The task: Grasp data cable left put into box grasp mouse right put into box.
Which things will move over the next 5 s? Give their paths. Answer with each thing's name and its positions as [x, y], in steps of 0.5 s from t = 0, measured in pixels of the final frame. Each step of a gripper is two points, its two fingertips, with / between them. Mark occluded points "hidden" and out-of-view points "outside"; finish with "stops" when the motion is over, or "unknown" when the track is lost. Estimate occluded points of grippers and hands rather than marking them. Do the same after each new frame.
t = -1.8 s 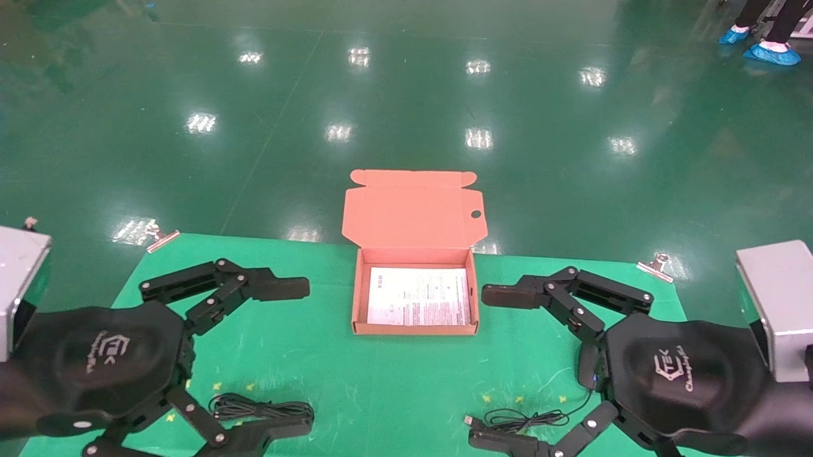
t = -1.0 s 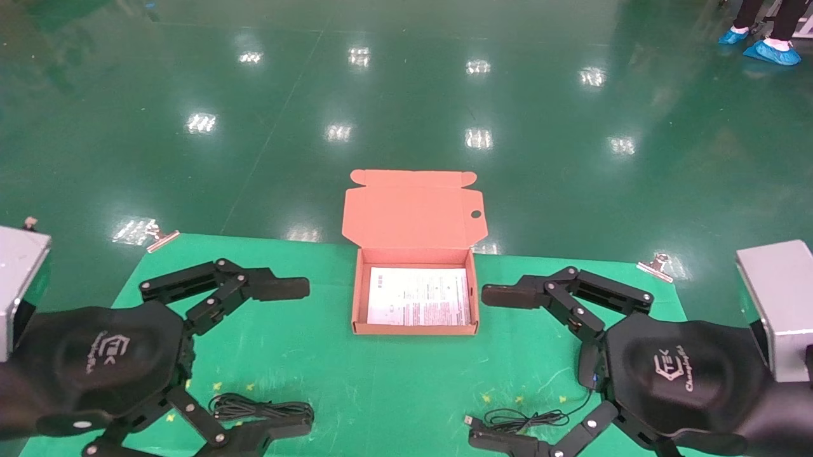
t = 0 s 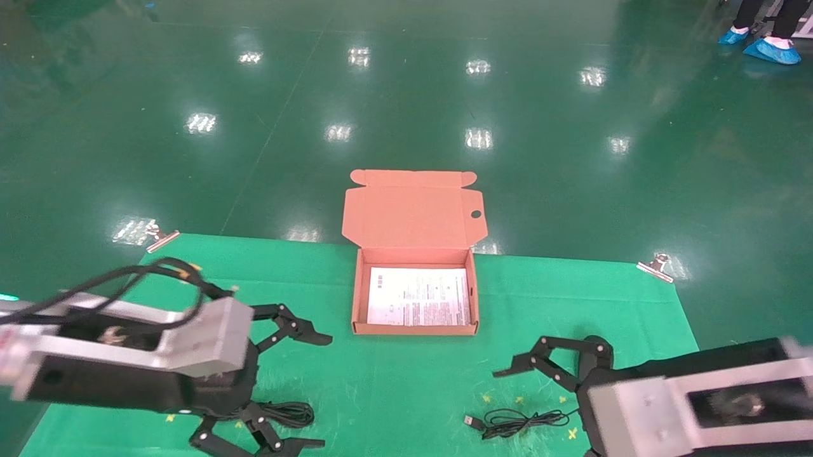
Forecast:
black coiled data cable: [260, 411] [260, 411] [260, 411] [260, 411] [260, 411] [260, 411] [262, 408] [265, 399] [266, 397] [271, 326] [285, 232]
black wired mouse: [594, 362] [594, 362] [594, 362] [594, 362] [594, 362] [594, 362] [594, 362] [594, 362] [594, 362] [576, 321] [536, 249]
robot's left gripper: [315, 442]/[325, 360] [288, 446]/[307, 381] [273, 440]/[291, 383] [267, 441]/[277, 388] [264, 432]/[269, 382] [259, 425]/[264, 378] [261, 421]/[265, 384] [264, 412]/[266, 394] [265, 406]/[265, 400] [262, 357]/[263, 351] [284, 243]/[284, 237]
robot's right gripper: outside/[506, 391] outside/[558, 395] [597, 456]/[563, 398] outside/[549, 406] [558, 446]/[538, 394] [553, 440]/[535, 391] [550, 435]/[535, 395] [544, 425]/[536, 406] [541, 418]/[539, 413] [549, 365]/[549, 362] [529, 184]/[529, 182]

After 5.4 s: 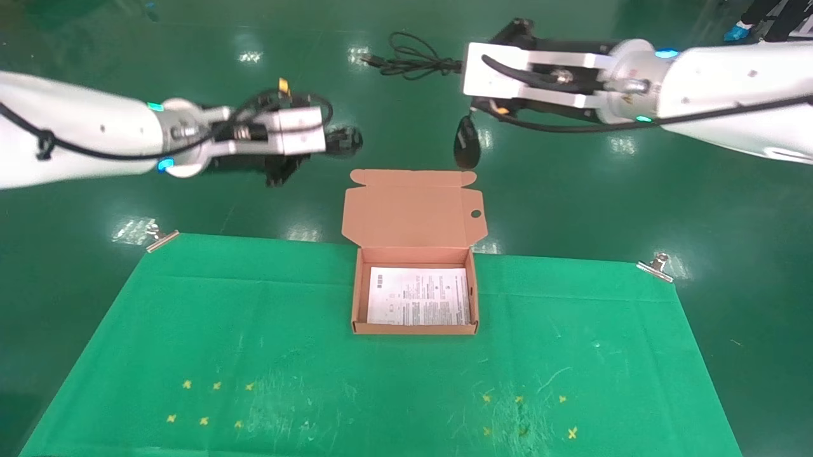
black coiled data cable: [310, 146] [294, 152] [263, 180] [244, 196] [245, 197] [277, 210] [356, 243] [413, 268] [429, 283] [421, 294] [422, 297]
black wired mouse: [466, 143] [443, 168] [429, 215] [412, 269] [400, 292] [397, 295] [402, 299] [403, 301] [402, 302] [398, 304] [395, 306]
robot's left gripper: [302, 168]/[302, 161] [292, 154]/[291, 148] [249, 193]/[249, 186] [234, 203]/[234, 197] [234, 203]/[234, 197] [251, 212]/[251, 206] [338, 240]/[338, 234] [408, 271]/[410, 265] [420, 279]/[421, 274] [411, 256]/[412, 246] [406, 229]/[406, 201]
robot's right gripper: [466, 89]/[467, 86] [432, 89]/[432, 86] [416, 165]/[417, 162] [396, 219]/[396, 216] [419, 257]/[420, 255] [426, 267]/[427, 263] [474, 249]/[479, 234] [536, 234]/[547, 197] [551, 250]/[564, 199] [548, 240]/[562, 186] [544, 224]/[557, 169]

